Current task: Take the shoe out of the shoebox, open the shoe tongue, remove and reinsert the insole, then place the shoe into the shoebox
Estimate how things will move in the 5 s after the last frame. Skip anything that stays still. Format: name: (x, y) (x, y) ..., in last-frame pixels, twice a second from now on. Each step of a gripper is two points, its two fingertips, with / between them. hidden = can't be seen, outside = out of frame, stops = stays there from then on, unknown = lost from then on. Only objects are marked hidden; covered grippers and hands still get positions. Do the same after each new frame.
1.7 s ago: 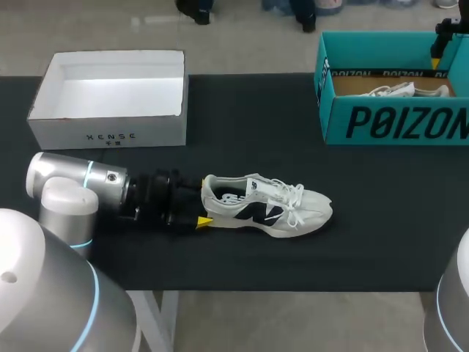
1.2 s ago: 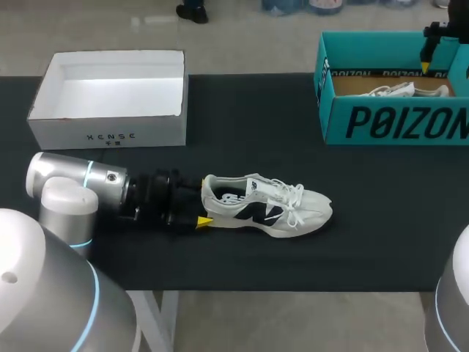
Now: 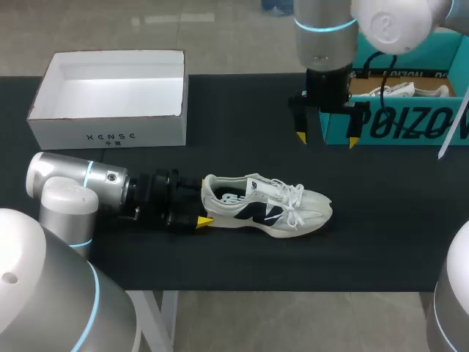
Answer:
robot's right gripper: (308, 141)/(348, 145) (307, 144)/(347, 148) (286, 178)/(327, 183) (254, 188)/(295, 191) (236, 197)/(275, 197) (230, 198)/(267, 193) (238, 196)/(274, 189) (245, 195)/(281, 189) (256, 193)/(279, 189) (275, 187)/(277, 187) (285, 184)/(292, 183)

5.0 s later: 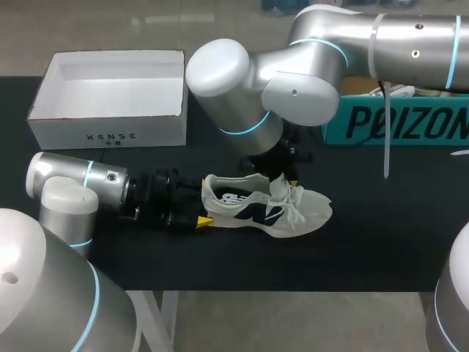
robot's right gripper: (285, 184)/(292, 183) (272, 180)/(281, 180) (277, 179)/(279, 179) (293, 178)/(294, 178) (280, 177)/(298, 178) (251, 167)/(293, 162) (247, 181)/(283, 160) (250, 189)/(271, 156) (250, 198)/(261, 162) (244, 193)/(247, 181) (248, 187)/(248, 187)

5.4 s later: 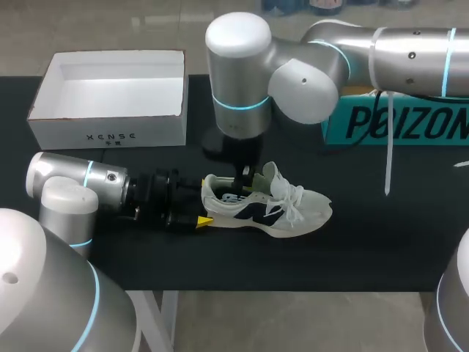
robot's right gripper: (247, 189)/(247, 189) (255, 191)/(255, 191) (255, 195)/(256, 192) (253, 198)/(256, 189) (247, 209)/(250, 200) (250, 211)/(250, 211) (250, 207)/(250, 207) (253, 194)/(253, 194) (251, 195)/(251, 195) (246, 193)/(246, 193) (253, 191)/(253, 191)

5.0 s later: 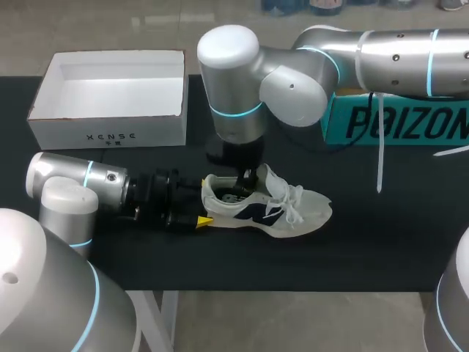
black insole: (262, 205) (262, 205) (262, 205) (262, 205) (262, 205) (262, 204) (260, 199) (258, 194) (250, 187) (246, 185) (246, 186)
robot's right gripper: (253, 191)/(253, 191) (252, 195)/(254, 187) (251, 199)/(255, 187) (249, 213)/(253, 202) (252, 211)/(253, 209) (253, 209)/(253, 209) (255, 194)/(255, 194) (252, 179)/(252, 178) (235, 168)/(236, 168) (231, 173)/(235, 165) (232, 171)/(238, 161)

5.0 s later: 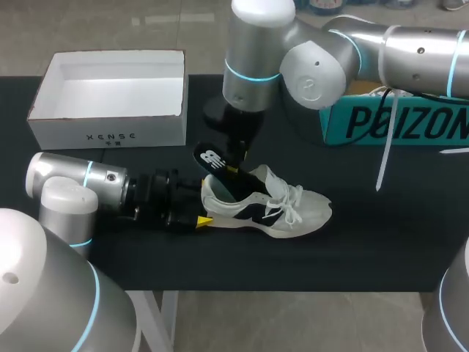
black insole: (246, 186) (246, 186) (246, 186) (247, 186) (244, 181) (235, 163) (237, 127) (242, 100) (244, 93) (251, 93) (266, 91)
robot's right gripper: (232, 171)/(238, 161) (238, 172)/(244, 160) (234, 176)/(240, 167) (239, 174)/(239, 174) (237, 169)/(237, 168) (229, 145)/(230, 144) (232, 112)/(233, 112) (241, 78)/(241, 77) (241, 77)/(241, 77) (244, 79)/(244, 78) (266, 71)/(267, 70)

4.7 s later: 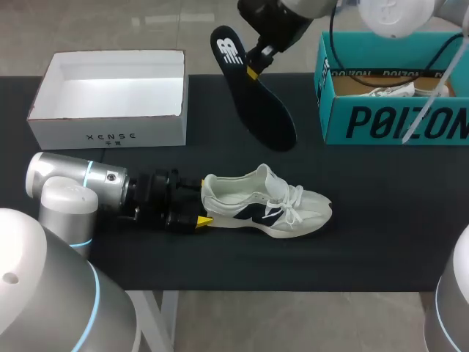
black insole: (255, 92) (273, 90) (274, 91) (275, 91) (277, 93) (286, 97) (296, 98) (301, 97) (305, 94) (312, 97) (318, 105)
robot's right gripper: (251, 75)/(252, 75) (272, 73)/(272, 73) (275, 74)/(275, 74) (275, 74)/(275, 74) (275, 74)/(275, 74) (289, 74)/(290, 74) (301, 80)/(301, 80) (312, 79)/(312, 78) (311, 79)/(312, 79) (325, 80)/(325, 79) (330, 86)/(331, 86)

